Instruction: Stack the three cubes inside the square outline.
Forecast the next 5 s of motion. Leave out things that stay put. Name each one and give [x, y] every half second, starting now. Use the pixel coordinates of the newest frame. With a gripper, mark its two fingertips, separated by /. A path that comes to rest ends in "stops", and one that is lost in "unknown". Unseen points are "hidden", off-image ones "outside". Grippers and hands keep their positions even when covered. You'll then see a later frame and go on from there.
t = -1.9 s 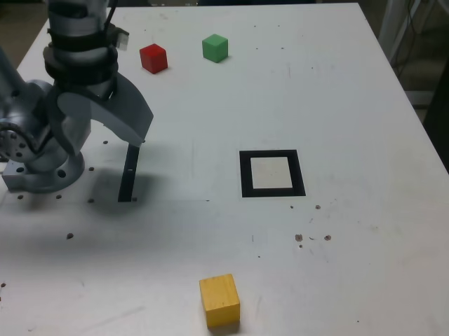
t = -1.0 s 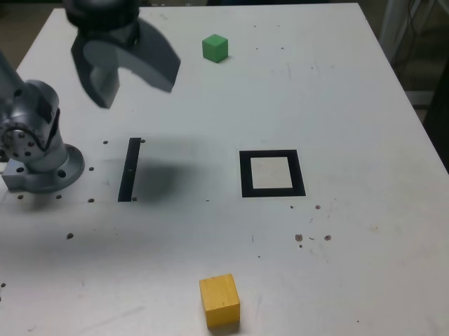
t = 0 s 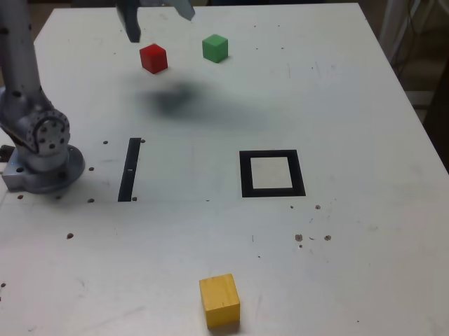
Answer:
red cube: [154, 59] [154, 59] [154, 59] [154, 59] [154, 59] [154, 60] [156, 57] [165, 48] [191, 51] [226, 83] [262, 116]
gripper: [185, 33]/[134, 34] [169, 45]/[124, 45] [165, 51]/[124, 51] [162, 60]/[125, 58] [169, 65]/[136, 64] [159, 66]/[139, 64] [156, 64]/[145, 63] [165, 48]/[156, 48] [189, 54]/[179, 53] [229, 85]/[218, 83] [261, 122]/[249, 119]

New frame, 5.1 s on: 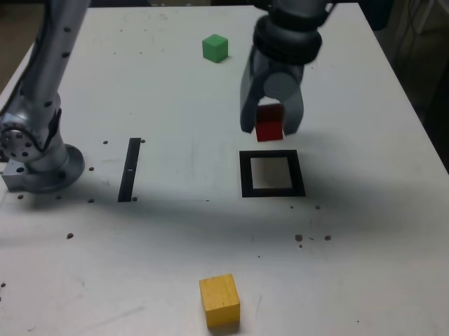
red cube: [269, 123] [264, 139] [267, 148] [272, 156] [276, 164] stops
gripper: [268, 128]/[256, 126] [262, 146]/[250, 143] [266, 155]/[252, 151] [275, 161]/[259, 157] [306, 173]/[259, 162] [314, 166]/[256, 154] [283, 142]/[218, 138] [266, 208]/[193, 194] [240, 258]/[159, 240] [248, 306]/[167, 288] [252, 301]/[189, 289]

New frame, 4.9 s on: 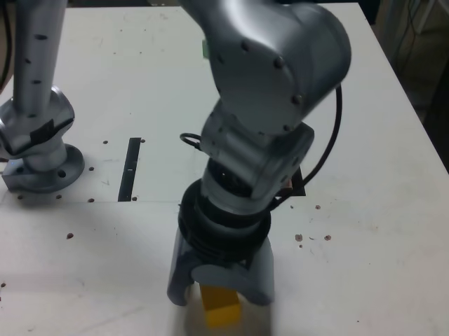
yellow cube: [220, 301] [220, 301] [223, 300] [231, 286] [227, 213] [254, 156] [271, 128] [274, 140] [275, 143] [275, 146] [276, 149]
gripper: [253, 297]/[188, 285] [250, 314]/[191, 301] [236, 309]/[201, 301] [227, 297]/[217, 295] [222, 216]/[215, 214] [252, 141]/[245, 139] [264, 134]/[257, 132] [270, 147]/[260, 145] [281, 154]/[259, 148] [317, 160]/[257, 144] [315, 150]/[256, 134]

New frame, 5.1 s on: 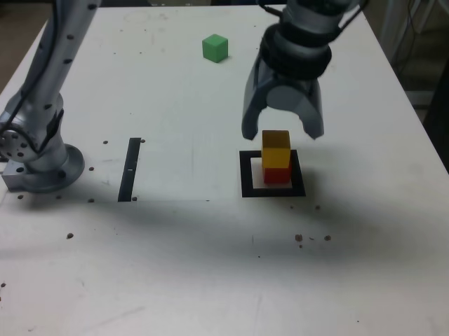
green cube: [215, 48] [215, 48] [215, 48] [215, 48] [215, 48] [216, 48] [216, 49] [215, 49] [217, 45] [238, 28] [253, 34]
gripper: [312, 142]/[252, 126] [284, 70]/[227, 59] [244, 16]/[196, 13] [229, 27]/[189, 28] [228, 30]/[195, 35] [230, 46]/[200, 50] [227, 54]/[204, 57] [219, 56]/[205, 58] [215, 53]/[209, 54] [239, 32]/[232, 32] [250, 41]/[242, 40]

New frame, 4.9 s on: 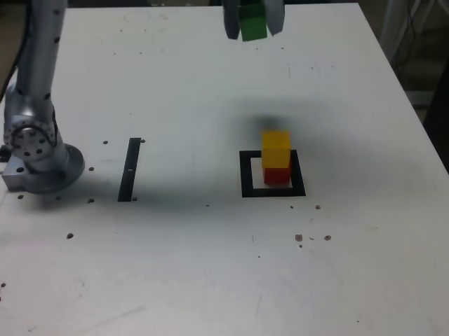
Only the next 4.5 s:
green cube: [253, 23] [253, 78] [269, 105] [272, 117] [270, 122] [272, 127] stops
gripper: [251, 34]/[243, 33] [254, 92]/[245, 90] [271, 128]/[262, 126] [275, 128]/[258, 124] [291, 143]/[257, 134] [316, 145]/[253, 129] [315, 135]/[250, 121] [278, 99]/[208, 87] [187, 104]/[120, 86] [150, 146]/[89, 127]

